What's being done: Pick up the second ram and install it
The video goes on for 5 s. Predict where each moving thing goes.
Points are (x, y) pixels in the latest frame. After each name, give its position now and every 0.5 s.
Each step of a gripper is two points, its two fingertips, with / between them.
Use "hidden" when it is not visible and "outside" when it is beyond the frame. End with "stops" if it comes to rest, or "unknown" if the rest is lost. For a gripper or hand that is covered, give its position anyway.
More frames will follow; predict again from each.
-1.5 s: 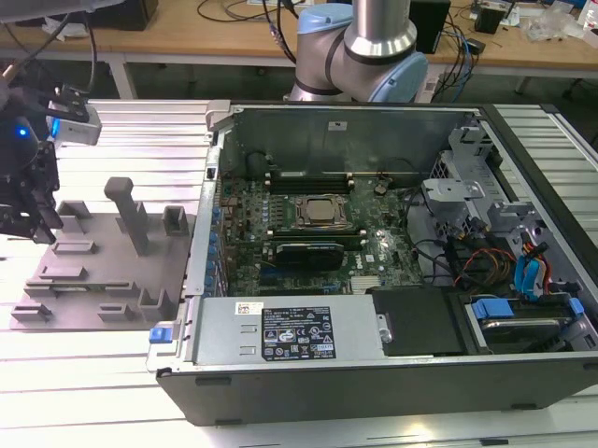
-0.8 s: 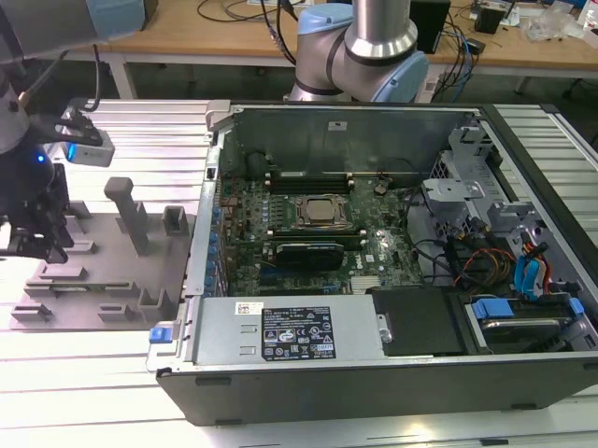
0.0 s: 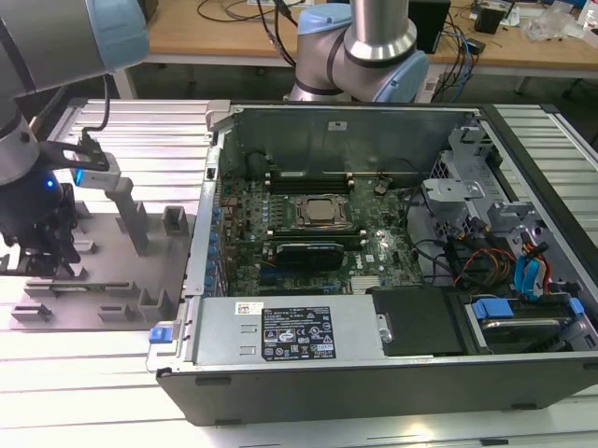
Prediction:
green RAM stick: (79, 287) (79, 287) (79, 287) (79, 287) (79, 287) (79, 287) (79, 287) (77, 284) (75, 282) (73, 280) (70, 276)
robot gripper: (67, 275)/(73, 261) (70, 279)/(75, 266) (74, 282)/(78, 271) (77, 285)/(80, 276) (80, 288)/(82, 281) (81, 289)/(83, 283) (81, 288)/(83, 284) (80, 287)/(82, 282) (79, 285)/(81, 281) (78, 284)/(80, 279) (74, 280)/(76, 275)

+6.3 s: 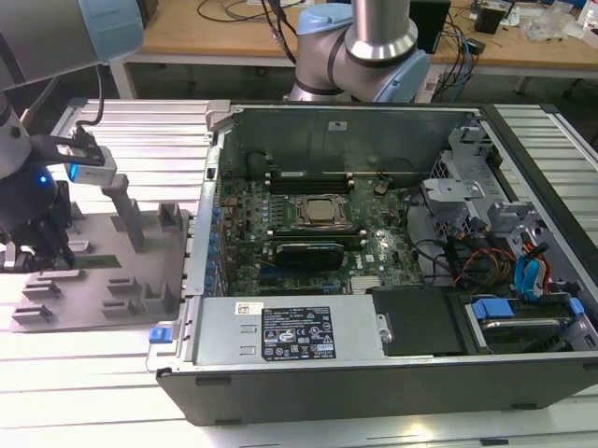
green RAM stick: (60, 263) (54, 256) (49, 248) (43, 240) (37, 232) (31, 224) (25, 215) (19, 206) (12, 198) (4, 185) (2, 171)
robot gripper: (64, 267)/(66, 262) (59, 260)/(61, 255) (54, 252)/(55, 247) (48, 244)/(50, 240) (42, 236)/(44, 231) (36, 228)/(38, 223) (29, 219)/(31, 214) (23, 210)/(25, 205) (16, 200)/(18, 196) (8, 191)/(10, 187) outside

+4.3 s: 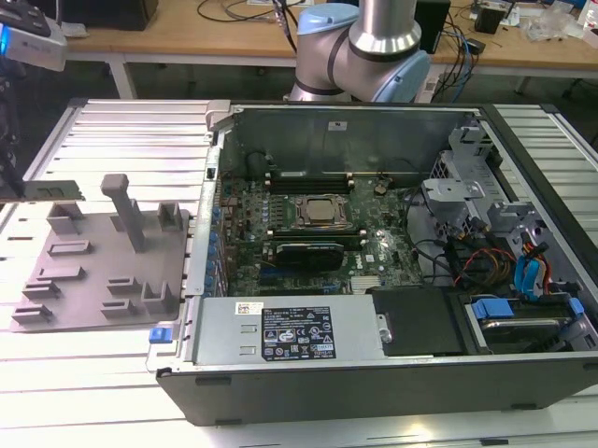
green RAM stick: (8, 192) (3, 176) (1, 164) (0, 153) (0, 140) (0, 128) (5, 128) (30, 140) (78, 152) (129, 163) (168, 168)
robot gripper: (12, 195)/(14, 190) outside outside outside outside outside outside (36, 146)/(37, 140) (80, 155)/(82, 150) (133, 166)/(135, 161) (172, 171)/(173, 166)

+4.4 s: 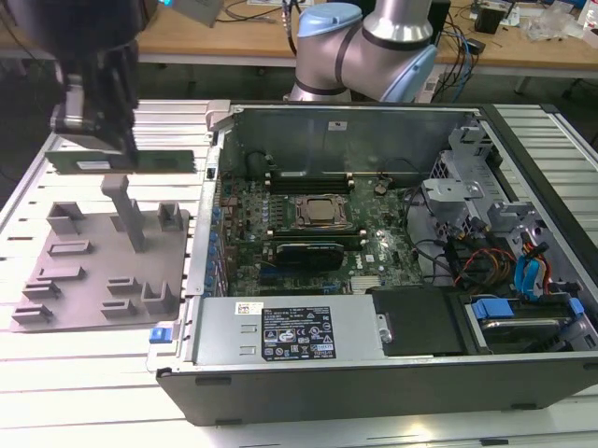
green RAM stick: (121, 161) (160, 167) (199, 172) (238, 177) (276, 183) (310, 179) (342, 172) (351, 174) (353, 178) (353, 183) (350, 189)
robot gripper: (125, 165)/(127, 160) (164, 170)/(166, 165) (203, 175)/(204, 170) (241, 181)/(243, 175) (280, 186)/(281, 180) (314, 182)/(314, 176) (346, 176)/(346, 170) (354, 178)/(354, 172) (357, 181)/(357, 176) (357, 187)/(357, 181) (355, 193)/(355, 188)

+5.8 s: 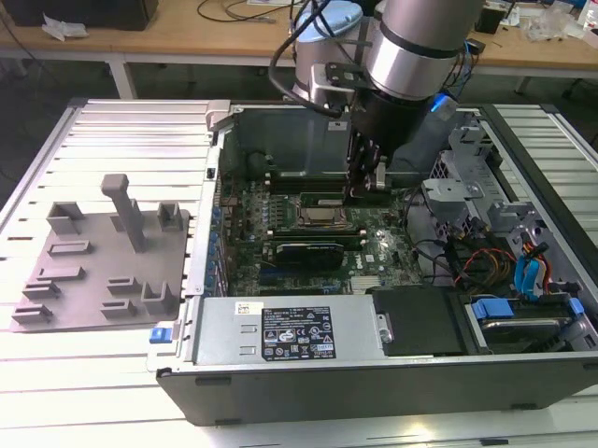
green RAM stick: (346, 200) (345, 205) (344, 208) (339, 210) (332, 212) (327, 213) (321, 215) (321, 218) (319, 223) stops
robot gripper: (352, 203)/(352, 198) (350, 208)/(350, 202) (350, 211)/(350, 206) (343, 213)/(343, 208) (336, 214)/(336, 209) (330, 215)/(330, 210) (324, 217)/(324, 212) (323, 220)/(323, 215) (320, 225)/(320, 220) stops

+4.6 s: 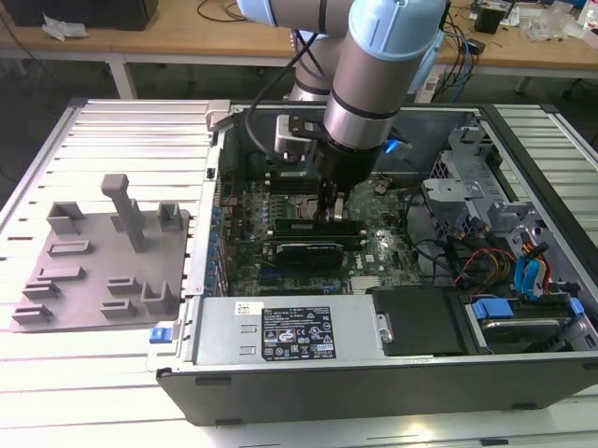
robot gripper: (320, 228)/(320, 223) (320, 229)/(320, 224) (320, 230)/(320, 225) (319, 230)/(319, 226) (319, 232)/(319, 228) (319, 232)/(319, 224) (321, 223)/(322, 213) (325, 216)/(326, 208) (329, 212)/(330, 206) (333, 213)/(333, 208) (337, 217)/(337, 213)

